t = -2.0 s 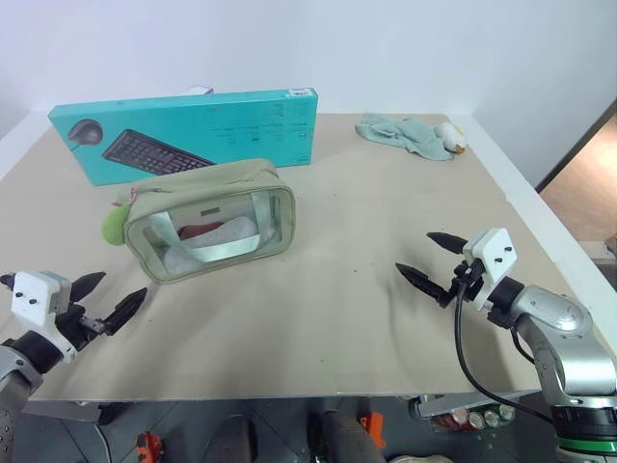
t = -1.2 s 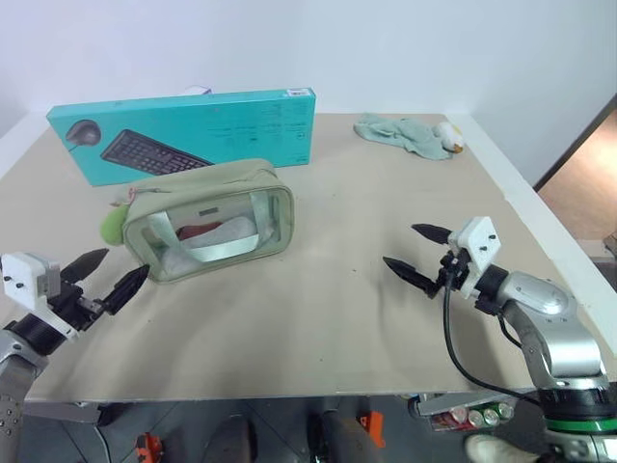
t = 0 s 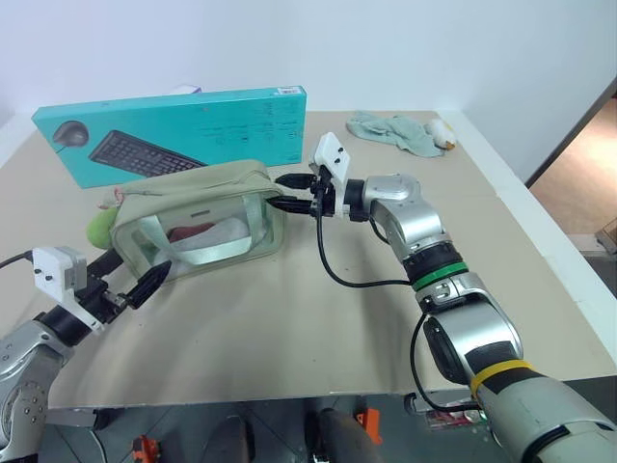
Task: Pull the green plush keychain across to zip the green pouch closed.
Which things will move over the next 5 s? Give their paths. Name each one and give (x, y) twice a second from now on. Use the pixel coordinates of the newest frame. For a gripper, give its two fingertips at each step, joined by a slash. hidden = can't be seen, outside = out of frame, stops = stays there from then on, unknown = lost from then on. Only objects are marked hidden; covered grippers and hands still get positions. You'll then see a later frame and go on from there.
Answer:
green pouch with clear window: (199, 220) (214, 225) (286, 178) (305, 190) (318, 201) (329, 210) (329, 210) (316, 227) (310, 230) stops
green plush keychain: (103, 228) (109, 234) (203, 177) (225, 173) (240, 175) (252, 176) (252, 176) (228, 199) (223, 207) stops
left gripper: (126, 249)/(172, 261) (145, 251)/(180, 281) (203, 242)/(225, 280) (232, 232)/(249, 271) (250, 224)/(264, 263) (265, 218)/(276, 258) (263, 215)/(277, 254) (264, 214)/(276, 253) (257, 223)/(268, 259) (227, 212)/(244, 243) (196, 201)/(221, 226)
right gripper: (275, 180)/(266, 200) (284, 181)/(277, 191) (357, 150)/(348, 157) (381, 171)/(366, 183) (400, 185)/(379, 203) (408, 194)/(383, 216) (400, 211)/(387, 218) (395, 211)/(382, 222) (389, 213)/(376, 225) stops

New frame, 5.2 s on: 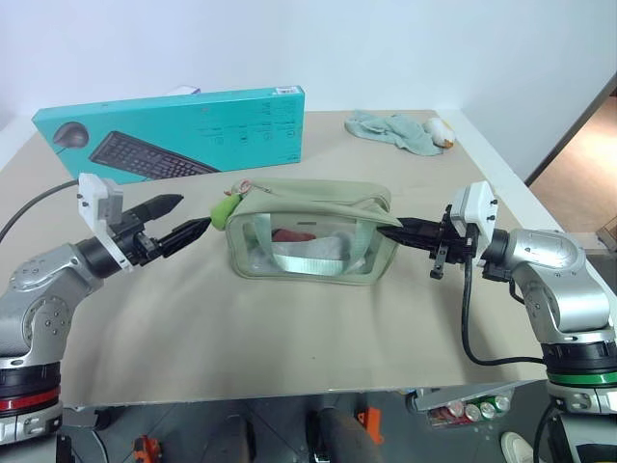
green pouch with clear window: (311, 231) (312, 231) (313, 231) (315, 231) (317, 231) (317, 231) (317, 231) (317, 231) (319, 232) (324, 233) (328, 234)
green plush keychain: (225, 211) (225, 209) (224, 203) (232, 192) (279, 174) (297, 186) (300, 191) (300, 190) (302, 190) (308, 192) (313, 194)
left gripper: (184, 197)/(211, 219) (199, 199)/(225, 220) (212, 196)/(227, 209) (231, 189)/(236, 193) (280, 174)/(285, 181) (293, 177)/(300, 204) (266, 173)/(279, 218) (235, 190)/(251, 217) (244, 207)/(253, 215) (252, 210)/(258, 215) (256, 212)/(263, 217)
right gripper: (389, 218)/(377, 229) (389, 218)/(377, 229) (390, 218)/(377, 228) (391, 218)/(378, 227) (393, 217)/(380, 227) (394, 219)/(381, 228) (394, 218)/(380, 228) (393, 216)/(380, 226) (395, 215)/(381, 234) (393, 164)/(371, 208) (359, 155)/(340, 204)

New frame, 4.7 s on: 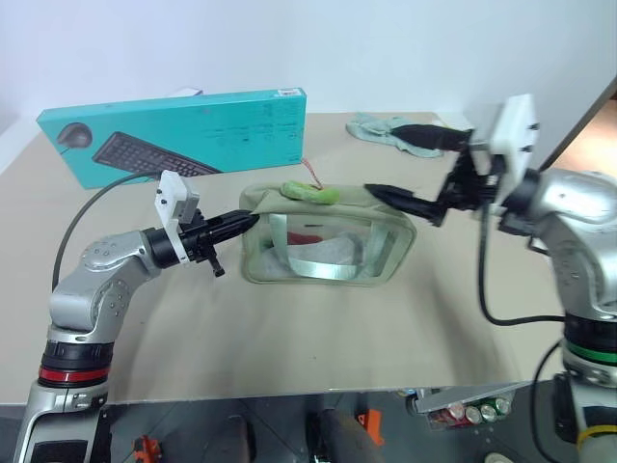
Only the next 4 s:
green pouch with clear window: (326, 233) (330, 234) (330, 234) (334, 235) (341, 232) (345, 233) stops
green plush keychain: (310, 193) (315, 194) (317, 192) (339, 175) (380, 156) (440, 167) (482, 205) (454, 232) (438, 253)
left gripper: (254, 211)/(260, 216) (258, 212)/(264, 217) (259, 213)/(266, 218) (262, 211)/(268, 217) (267, 207)/(273, 213) (270, 206)/(276, 211) (272, 207)/(278, 212) (273, 204)/(278, 208) (273, 203)/(279, 206)
right gripper: (389, 131)/(363, 186) (339, 171)/(325, 216) (340, 182)/(331, 202) (362, 171)/(354, 182) (406, 153)/(396, 164) (466, 166)/(456, 176) (505, 207)/(495, 216) (465, 230)/(456, 237) (442, 249)/(433, 258)

